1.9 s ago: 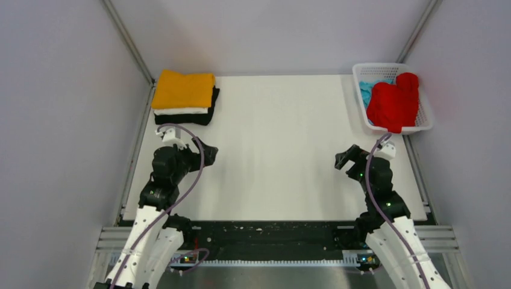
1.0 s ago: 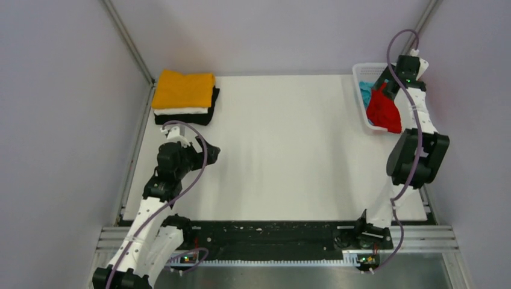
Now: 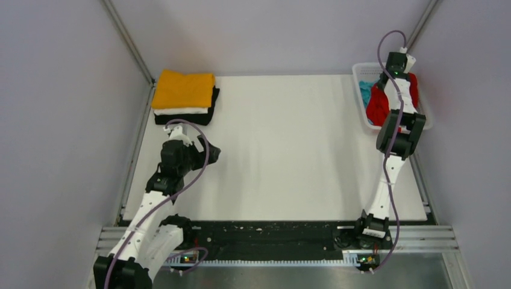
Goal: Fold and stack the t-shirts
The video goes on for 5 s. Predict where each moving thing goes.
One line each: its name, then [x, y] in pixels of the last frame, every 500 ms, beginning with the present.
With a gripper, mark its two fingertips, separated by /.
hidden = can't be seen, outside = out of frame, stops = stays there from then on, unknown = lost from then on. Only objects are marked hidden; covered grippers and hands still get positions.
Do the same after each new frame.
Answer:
red t-shirt: [394, 103] [377, 83] [277, 100] [277, 140] [283, 151] [284, 151] [285, 150] [282, 151] [280, 149] [279, 129] [266, 129]
robot's left gripper: [200, 156]/[219, 150] [202, 154]/[220, 149] [200, 158]/[217, 152] [195, 169]/[212, 160] [219, 195]/[235, 187] [238, 195]/[250, 192] [240, 191]/[240, 191] [232, 191]/[232, 191] [223, 174]/[223, 174] [192, 121]/[192, 121] [158, 85]/[158, 85]
robot's right gripper: [384, 89]/[384, 89] [405, 16]/[406, 17] [288, 34]/[289, 34] [316, 118]/[335, 122] [283, 163]/[304, 160] [257, 171]/[277, 164] [269, 170]/[286, 165] [278, 165]/[279, 165] [292, 145]/[293, 145] [351, 88]/[352, 88] [388, 69]/[388, 68]

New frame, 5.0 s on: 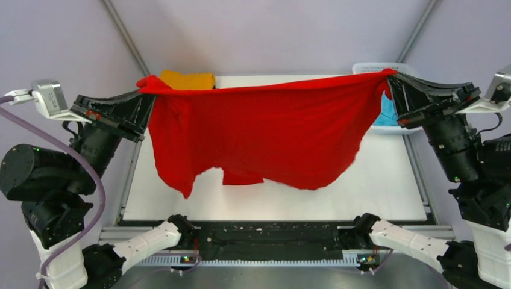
red t-shirt: [264, 129] [270, 135] [271, 147] [269, 145] [269, 145] [270, 145] [274, 139] [275, 137] [275, 137] [275, 137] [270, 146]
robot's left gripper: [157, 85]/[157, 85] [209, 49]/[209, 49] [221, 85]/[241, 86] [211, 108]/[233, 104] [215, 202]/[237, 199] [223, 204]/[223, 204] [243, 164]/[243, 164] [241, 152]/[262, 149] [241, 151]/[254, 148] [251, 152]/[251, 152] [217, 210]/[230, 208]
robot's right gripper: [389, 69]/[390, 69] [357, 60]/[358, 60] [325, 89]/[345, 91] [309, 121]/[332, 125] [294, 178]/[316, 179] [297, 177]/[318, 179] [301, 176]/[323, 178] [302, 174]/[325, 176] stops

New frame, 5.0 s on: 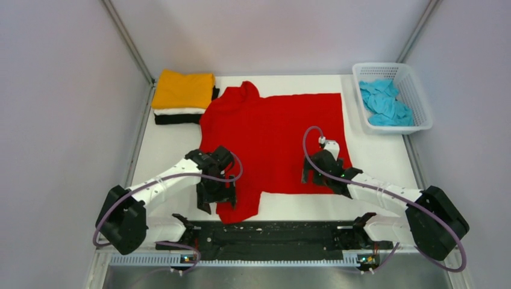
red t-shirt: [270, 147] [270, 147] [269, 138] [269, 135] [269, 135] [269, 135] [270, 135] [270, 134] [270, 134] [274, 126] [272, 126]
robot's left gripper: [211, 212]/[233, 208] [222, 174]/[244, 168] [228, 155]/[248, 150] [229, 144]/[249, 139] [210, 183]/[230, 175] [218, 200]/[232, 195] [229, 193]/[229, 193] [228, 189]/[228, 189] [226, 186]/[226, 186] [214, 147]/[214, 147] [142, 99]/[142, 99]
robot's right gripper: [304, 175]/[327, 177] [306, 175]/[329, 177] [311, 156]/[333, 162] [312, 148]/[333, 154] [335, 159]/[356, 171] [339, 167]/[361, 179] [343, 168]/[364, 181] [345, 168]/[358, 177] [349, 166]/[350, 167] [357, 145]/[357, 145] [413, 100]/[413, 100]

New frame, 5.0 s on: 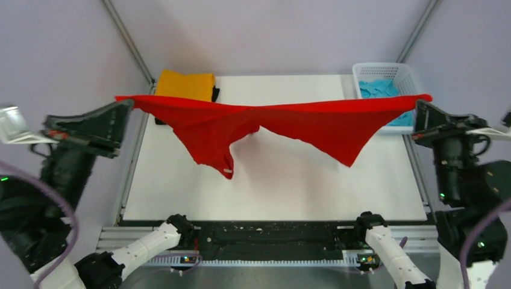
red t-shirt: [272, 126] [277, 156] [278, 164] [273, 166] [274, 165] [274, 166] [273, 173] stops
robot's left gripper: [130, 96]/[130, 96] [80, 71]/[80, 71] [216, 51]/[216, 51] [235, 92]/[235, 92] [229, 92]/[229, 92] [221, 108]/[221, 108] [217, 131]/[217, 131] [218, 160]/[218, 160] [208, 169]/[228, 160] [229, 126]/[247, 119] [226, 116]/[242, 107]
robot's right gripper: [421, 98]/[421, 98] [466, 98]/[466, 98] [362, 104]/[363, 104] [339, 119]/[339, 119] [341, 113]/[341, 113] [347, 117]/[347, 117] [349, 125]/[350, 125] [350, 132]/[351, 132] [341, 139]/[365, 146] [320, 133]/[340, 141] [321, 121]/[339, 130]

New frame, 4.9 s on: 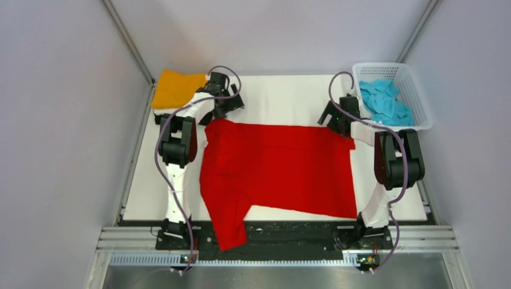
red t-shirt: [274, 173] [278, 169] [278, 169] [277, 165] [275, 158] [275, 157] stops
robot's left gripper: [226, 117]/[243, 108] [228, 108]/[244, 99] [227, 126]/[245, 117] [228, 124]/[246, 116] [230, 114]/[247, 106] [223, 117]/[244, 109] [209, 212]/[231, 210] [217, 219]/[228, 217] [222, 217]/[222, 217] [230, 203]/[230, 203] [229, 196]/[229, 196]
robot's right gripper: [320, 122]/[338, 131] [323, 111]/[340, 122] [324, 114]/[341, 124] [324, 114]/[342, 124] [325, 106]/[342, 116] [322, 100]/[342, 107] [329, 153]/[351, 162] [337, 164]/[357, 177] [320, 181]/[342, 190] [328, 192]/[346, 207] [338, 193]/[344, 200]

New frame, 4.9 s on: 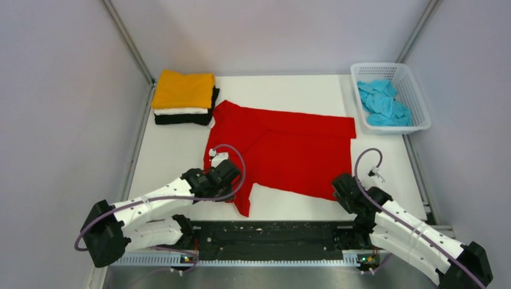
red t-shirt: [276, 154] [277, 153] [279, 148] [280, 142] [280, 138] stops
robot's left gripper: [229, 196]/[229, 196] [229, 189]/[229, 189] [233, 160]/[233, 160] [235, 122]/[235, 122] [234, 109]/[234, 109] [233, 107]/[233, 107] [227, 103]/[238, 102] [225, 111]/[243, 106] [242, 109]/[258, 104] [238, 108]/[255, 102] [231, 118]/[249, 110]
robot's right gripper: [338, 194]/[344, 201] [341, 193]/[341, 194] [342, 174]/[342, 175] [345, 157]/[346, 158] [340, 148]/[340, 148] [342, 144]/[343, 145] [340, 143]/[351, 150] [332, 134]/[351, 145] [321, 139]/[341, 148] [313, 122]/[333, 128] [305, 116]/[323, 122]

